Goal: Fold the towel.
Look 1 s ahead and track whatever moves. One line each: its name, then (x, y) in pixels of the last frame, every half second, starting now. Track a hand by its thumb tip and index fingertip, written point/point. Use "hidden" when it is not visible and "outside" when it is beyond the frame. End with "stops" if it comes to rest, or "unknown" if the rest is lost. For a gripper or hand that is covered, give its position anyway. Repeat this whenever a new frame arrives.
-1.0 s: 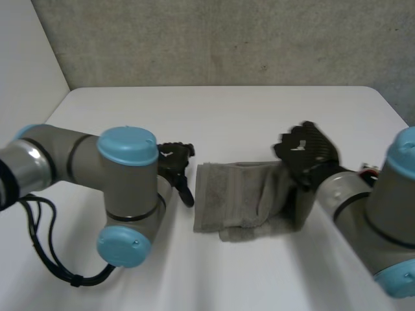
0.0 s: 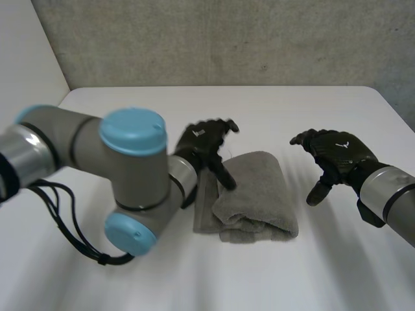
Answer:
grey towel: (247, 198) (240, 198) (239, 198)
left hand: (231, 187)/(237, 130) (209, 216)/(212, 164) (193, 217)/(199, 164)
right hand: (311, 202)/(292, 143) (263, 217)/(247, 166) (261, 213)/(242, 162)

